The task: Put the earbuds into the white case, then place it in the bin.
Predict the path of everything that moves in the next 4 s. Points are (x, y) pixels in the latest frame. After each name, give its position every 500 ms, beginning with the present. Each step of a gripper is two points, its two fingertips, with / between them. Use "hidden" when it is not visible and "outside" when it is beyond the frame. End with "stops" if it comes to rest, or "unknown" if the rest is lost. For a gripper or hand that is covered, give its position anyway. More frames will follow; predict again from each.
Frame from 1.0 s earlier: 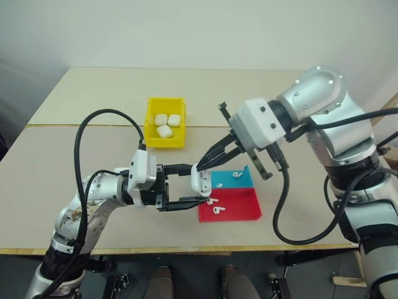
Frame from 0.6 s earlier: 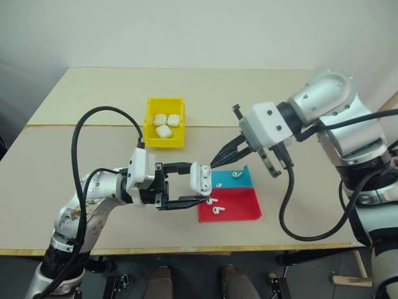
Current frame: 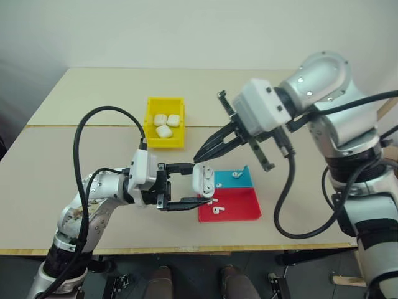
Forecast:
white earbud case: (203, 181) (205, 182) (207, 183) (196, 157) (178, 118) (178, 121) (179, 123) stops
left gripper: (205, 168)/(212, 199) (206, 169)/(213, 200) (206, 169)/(213, 201) (192, 146)/(203, 170) (172, 112)/(187, 124) (170, 109)/(188, 119) (165, 114)/(186, 134) (154, 138)/(174, 169) (148, 148)/(168, 178)
right gripper: (193, 159)/(195, 162) (183, 168)/(184, 171) (191, 163)/(192, 165) (211, 146)/(212, 148) (236, 138)/(236, 140) (247, 154)/(247, 155) (264, 166)/(264, 168) (287, 177)/(287, 179) (294, 179)/(294, 180)

